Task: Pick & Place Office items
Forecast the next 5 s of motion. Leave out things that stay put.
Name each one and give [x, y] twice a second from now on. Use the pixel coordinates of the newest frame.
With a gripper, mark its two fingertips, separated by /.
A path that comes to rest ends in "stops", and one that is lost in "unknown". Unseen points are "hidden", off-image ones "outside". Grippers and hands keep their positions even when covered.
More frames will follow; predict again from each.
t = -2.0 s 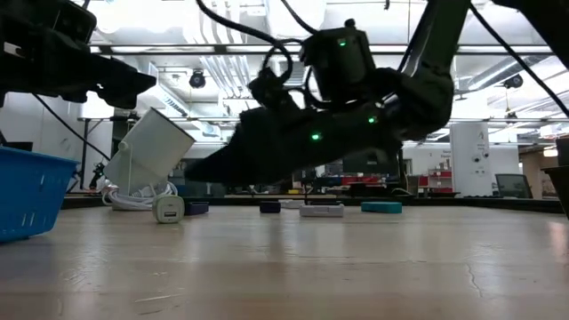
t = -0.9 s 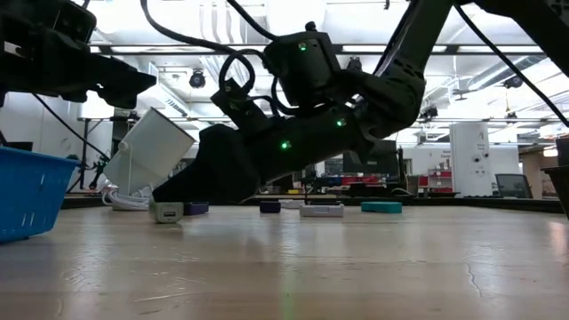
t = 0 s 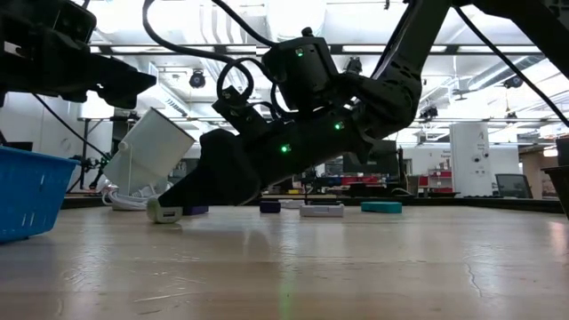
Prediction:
green and white USB charger: [164, 210] [164, 210] [164, 209] [164, 209] [164, 209] [164, 209] [164, 209] [160, 208] [151, 206] [139, 207] [140, 207]
robot's right gripper: [161, 200]/[179, 198] [165, 206]/[182, 203] [168, 206]/[180, 203] [174, 208]/[182, 207] [178, 206]/[183, 206] [170, 181]/[174, 181] [170, 187]/[173, 187] [173, 193]/[174, 193] [190, 214]/[191, 214] [196, 191]/[197, 191] [241, 122]/[242, 122]

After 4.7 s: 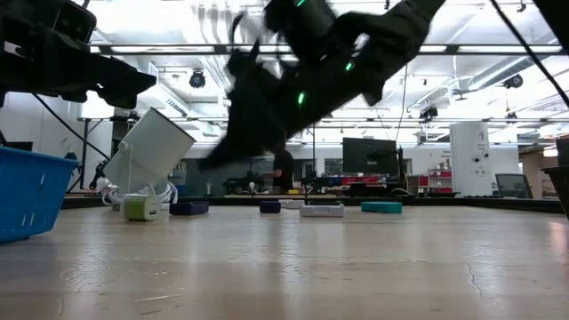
robot's left gripper: [155, 81]/[128, 71] [155, 81]/[128, 71] [155, 81]/[129, 71] [155, 81]/[128, 71] [162, 86]/[142, 78] [155, 120]/[134, 112] [140, 140]/[116, 131] [142, 148]/[118, 140] [145, 186]/[124, 184] [149, 215]/[132, 218] [151, 218]/[136, 220]
robot's right gripper: [200, 170]/[201, 170] [279, 105]/[279, 105] [331, 86]/[331, 86] stops

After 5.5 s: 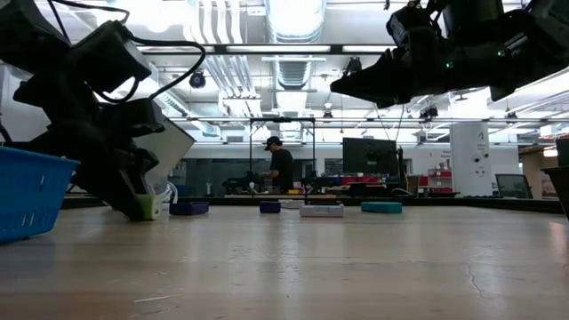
green and white USB charger: [140, 207] [155, 192] [195, 151] [232, 169] [269, 186] [299, 201] [299, 205] stops
robot's left gripper: [149, 218]/[139, 220] [165, 203]/[156, 203] [209, 162]/[200, 160] [267, 176]/[260, 177] [304, 187]/[302, 187] [306, 214]/[305, 215] stops

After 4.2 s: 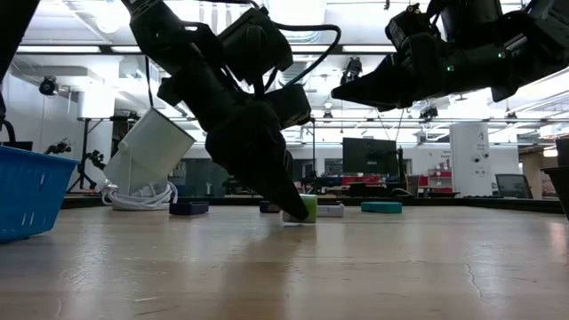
robot's left gripper: [304, 217]/[304, 217] [304, 217]/[304, 216] [304, 217]/[305, 215] [307, 109]/[303, 94] [207, 69]/[188, 49] [162, 58]/[141, 35] [160, 61]/[139, 42] [160, 70]/[138, 54] stops

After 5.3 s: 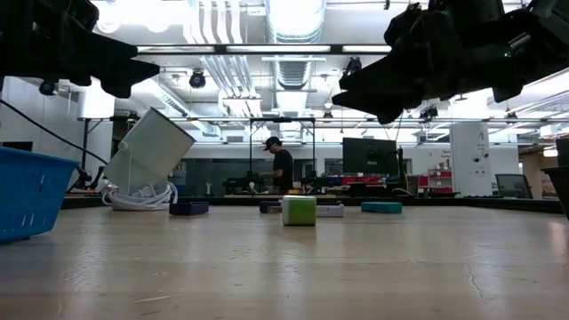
green and white USB charger: [299, 210] [299, 210] [299, 210] [299, 210] [299, 210] [299, 210] [299, 210] [298, 210] [297, 211] [295, 205] [298, 135]
robot's right gripper: [338, 86]/[332, 101] [317, 109]/[314, 123] [285, 179]/[286, 182] [289, 192]/[290, 195] [295, 200]/[297, 204] [300, 205]/[302, 210] [304, 209]/[305, 213] [304, 210]/[304, 212] [304, 210]/[304, 211] [302, 205]/[302, 206] [298, 136]/[299, 141]

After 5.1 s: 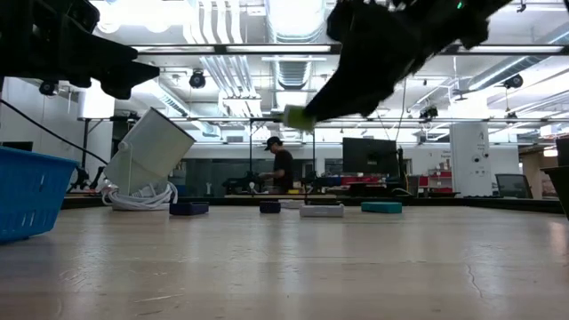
green and white USB charger: [299, 118] [343, 39] hidden hidden hidden hidden hidden hidden hidden hidden hidden
robot's right gripper: [303, 117]/[304, 122] [349, 40]/[347, 47] outside outside outside outside outside outside outside outside outside

